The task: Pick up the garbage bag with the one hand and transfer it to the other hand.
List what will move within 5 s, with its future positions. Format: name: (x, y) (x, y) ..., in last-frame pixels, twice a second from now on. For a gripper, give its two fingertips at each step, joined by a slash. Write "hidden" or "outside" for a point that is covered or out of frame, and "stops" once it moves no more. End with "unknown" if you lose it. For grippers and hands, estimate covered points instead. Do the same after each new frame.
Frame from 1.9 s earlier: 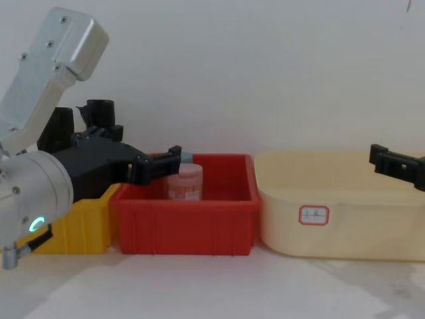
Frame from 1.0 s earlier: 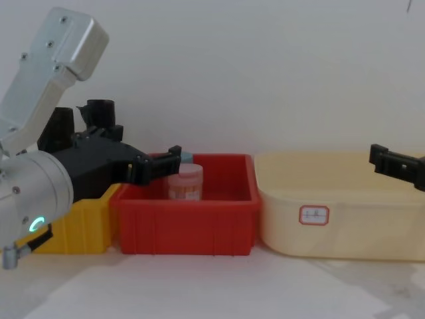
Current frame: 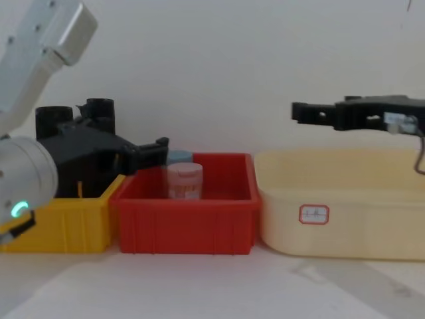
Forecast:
black garbage bag roll: (58, 166) (58, 166) (58, 166) (58, 166) (58, 166) (58, 166) (58, 166) (58, 166) (59, 165) (66, 165) (72, 165)
robot's left gripper: (111, 118)/(167, 142) (39, 72)/(94, 97) (2, 60)/(55, 81) outside/(37, 106) outside/(45, 126) (16, 128)/(63, 142) (36, 138)/(82, 150) (46, 146)/(92, 157) (60, 157)/(103, 168) (66, 161)/(106, 172) (77, 165)/(99, 170)
robot's right gripper: (291, 108)/(341, 100) (242, 91)/(289, 86) (213, 88)/(261, 86) (190, 91)/(237, 90) (175, 98)/(223, 95) (171, 103)/(219, 99) (171, 105)/(218, 100) (173, 104)/(220, 99) (170, 105)/(216, 100) (164, 111)/(210, 106) (159, 121)/(205, 116)

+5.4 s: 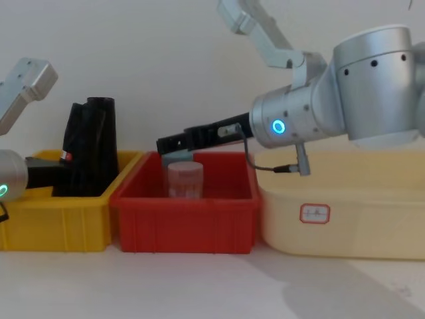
black garbage bag roll: (77, 165) (77, 165) (77, 165) (77, 165) (77, 165) (77, 165) (77, 165) (77, 165) (76, 163) (73, 160) (68, 113)
pink toothpick jar: (185, 194) (185, 194) (185, 194) (185, 194) (189, 192) (195, 172) (219, 142) (275, 113) (323, 133) (339, 188) (339, 188)
robot's left gripper: (79, 166)/(97, 170) (80, 166)/(97, 170) (79, 166)/(96, 170) (80, 166)/(96, 170) (80, 166)/(96, 170) (80, 166)/(96, 170) (80, 166)/(97, 170) (80, 166)/(96, 170) (80, 166)/(97, 170) (76, 158)/(93, 163) (60, 104)/(79, 108)
robot's right gripper: (155, 147)/(200, 139) (156, 173)/(199, 162) (157, 180)/(199, 168) (159, 185)/(198, 173) (165, 184)/(192, 175) (165, 172)/(193, 163) (190, 127)/(221, 120) (251, 96)/(285, 89) (322, 108)/(361, 103) (350, 125)/(404, 120) (361, 130)/(416, 126)

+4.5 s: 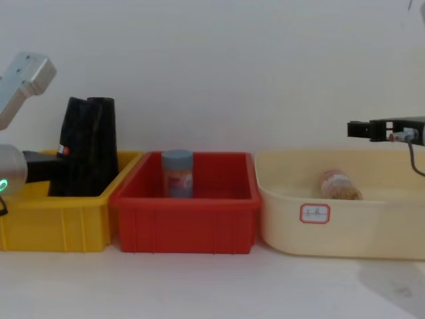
black garbage bag roll: (73, 160) (68, 113) (63, 66) (110, 70) (158, 74) (213, 79) (256, 82) (276, 82) (280, 82) stops
robot's left gripper: (76, 158)/(93, 163) (60, 104)/(79, 108) (66, 70)/(86, 74) (106, 69)/(124, 74) (162, 79)/(177, 83) (223, 86)/(237, 91) (272, 88)/(284, 93) (286, 88)/(299, 93) (290, 87)/(302, 93) stops
robot's right gripper: (350, 125)/(404, 120) (361, 130)/(416, 126) (364, 132)/(419, 128) (365, 132)/(420, 128) (363, 121)/(418, 116) (342, 73)/(397, 69) (323, 64)/(377, 60) (299, 72)/(350, 66) (288, 49)/(337, 46) (275, 39)/(323, 36) (262, 33)/(308, 30)

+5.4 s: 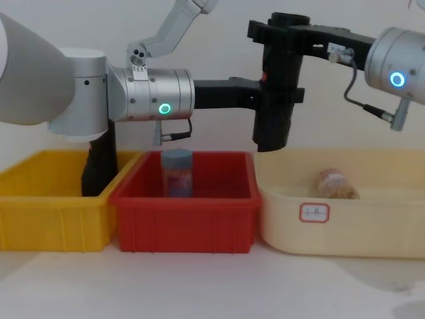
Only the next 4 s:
black garbage bag roll: (280, 82) (280, 82) (279, 82) (278, 83) (278, 83) (278, 85) (291, 80) (322, 72) (345, 119)
robot's left gripper: (291, 88)/(304, 93) (291, 88)/(304, 93) (291, 88)/(304, 93) (291, 88)/(304, 93) (291, 88)/(304, 93) (289, 86)/(308, 94) (283, 84)/(314, 97) stops
robot's right gripper: (248, 26)/(293, 25) (238, 28)/(283, 28) (239, 36)/(281, 34) (248, 37)/(273, 36) (248, 38)/(272, 37) (249, 39)/(273, 38) (260, 36)/(285, 33) (291, 29)/(318, 24) (325, 28)/(368, 16)

